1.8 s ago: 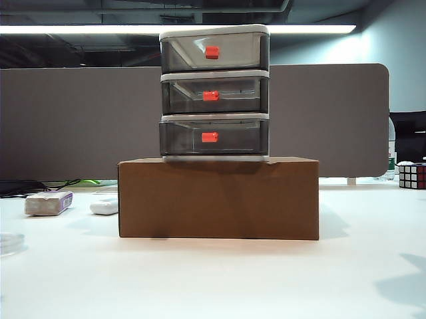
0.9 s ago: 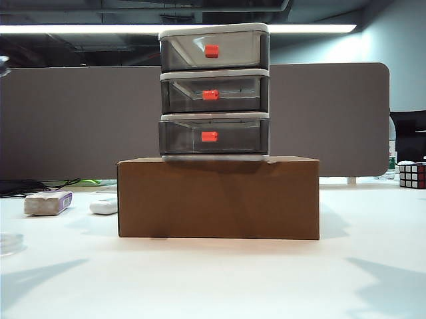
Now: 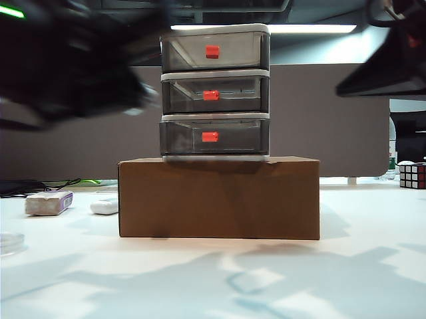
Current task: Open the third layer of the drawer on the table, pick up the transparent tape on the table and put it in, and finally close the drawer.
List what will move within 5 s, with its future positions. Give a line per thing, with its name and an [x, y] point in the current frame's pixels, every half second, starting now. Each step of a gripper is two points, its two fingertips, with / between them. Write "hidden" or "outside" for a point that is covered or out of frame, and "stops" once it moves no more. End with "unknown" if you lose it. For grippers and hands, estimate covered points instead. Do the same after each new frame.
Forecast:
robot's left gripper: [157, 103]/[161, 102] [201, 124]/[210, 122] [194, 143]/[222, 141] [189, 142]/[216, 140] [193, 141]/[219, 138] [197, 141]/[224, 138] [192, 141]/[217, 139] [195, 142]/[220, 139] [203, 137]/[227, 134] [212, 141]/[215, 140] [223, 141]/[227, 140]
robot's right gripper: [336, 87]/[336, 87] [328, 62]/[328, 62] [328, 62]/[328, 62] [328, 65]/[328, 65] [328, 66]/[329, 66] [329, 66]/[329, 66] [328, 67]/[328, 67] [329, 67]/[329, 67] [328, 67]/[328, 67] [326, 65]/[326, 65] [279, 58]/[279, 58]

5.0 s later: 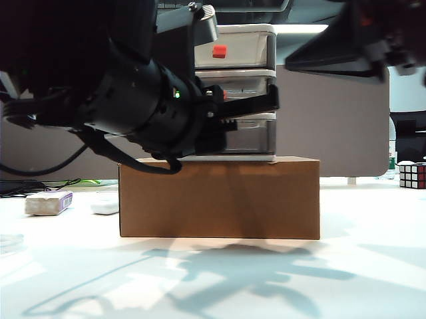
translucent drawer with red handle: [222, 137] [227, 137] [233, 137] [232, 137] [232, 137] [236, 137] [234, 137] [230, 137] [231, 137] [233, 137] [236, 137]
three-tier plastic drawer cabinet: [222, 93] [227, 93] [232, 93] [232, 93] [232, 93] [236, 94] [234, 95] [230, 95] [231, 95] [233, 96] [236, 96]
robot's left gripper: [219, 141]/[223, 141] [237, 142]/[242, 142] [207, 141]/[243, 139] [223, 132]/[251, 127] [224, 140]/[253, 136] [231, 138]/[252, 135] [222, 138]/[243, 136] [225, 139]/[236, 138] [226, 140]/[231, 139] [237, 141]/[241, 141] [237, 141]/[242, 141]
robot's right gripper: [285, 60]/[285, 60] [248, 71]/[248, 71] [242, 74]/[242, 74] [247, 48]/[247, 48] [248, 46]/[248, 46] [248, 46]/[248, 46] [248, 46]/[248, 46] [248, 46]/[248, 46] [248, 46]/[248, 46] [252, 49]/[252, 49] [253, 52]/[253, 52]

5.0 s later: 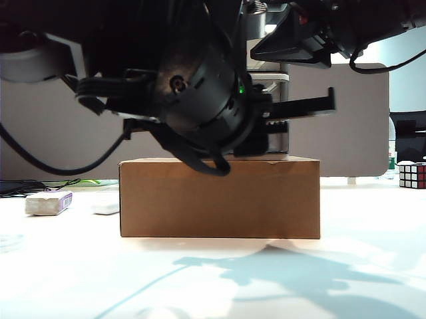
translucent drawer with red handle: [236, 137] [235, 137] [235, 138] [235, 138] [236, 138] [236, 138] [243, 137] [250, 137] stops
robot's left gripper: [238, 141]/[242, 141] [223, 154]/[250, 149] [227, 150]/[254, 144] [230, 144]/[253, 139] [236, 145]/[250, 142] [235, 143]/[239, 143] [245, 141]/[249, 141] [243, 153]/[248, 153] [112, 63]/[148, 55] outside outside
robot's right gripper: [253, 52]/[253, 52] [264, 69]/[264, 69] [263, 65]/[263, 65] [263, 65]/[263, 65] [263, 65]/[263, 65] [259, 74]/[259, 74] [247, 72]/[247, 72] [247, 72]/[247, 72] [252, 57]/[252, 57] [256, 48]/[256, 48] [251, 52]/[251, 52]

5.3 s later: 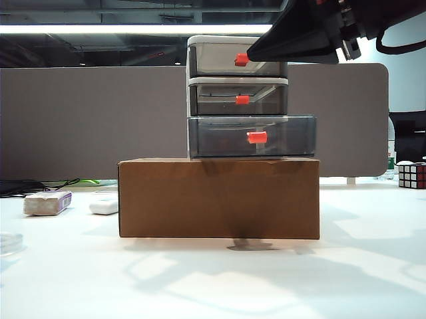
transparent tape roll: [4, 243] [4, 243] [4, 243] [4, 244] [6, 249] [38, 153] [154, 73] [244, 100] [256, 128] [258, 146] [258, 146]
robot's left gripper: outside outside/[2, 234] outside/[14, 255] outside/[25, 253] [0, 245]/[25, 251] [40, 150]/[62, 154] [159, 58]/[180, 58] [245, 95]/[270, 101] [237, 100]/[276, 110] [245, 127]/[246, 127] [251, 148]/[253, 148]
robot's right gripper: [250, 51]/[250, 51] [250, 51]/[250, 51] [250, 51]/[250, 51] [250, 51]/[250, 51] [250, 51]/[250, 51] [250, 51]/[250, 51] [257, 25]/[257, 25] outside outside outside outside

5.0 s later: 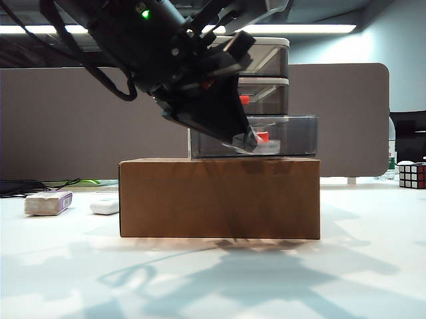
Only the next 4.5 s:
transparent tape roll: [258, 146] [249, 146] [240, 146] [238, 146] stops
translucent drawer with red handle: [254, 137] [245, 137] [238, 138] [235, 138] [232, 139] stops
robot's left gripper: [251, 148]/[253, 148] [230, 141]/[233, 142] [230, 149]/[233, 150] [216, 147]/[219, 149] [137, 111]/[140, 111] [36, 73]/[38, 72] [29, 109]/[32, 109] outside outside outside
robot's right gripper: outside outside outside outside outside outside [424, 127]/[424, 127] outside outside outside

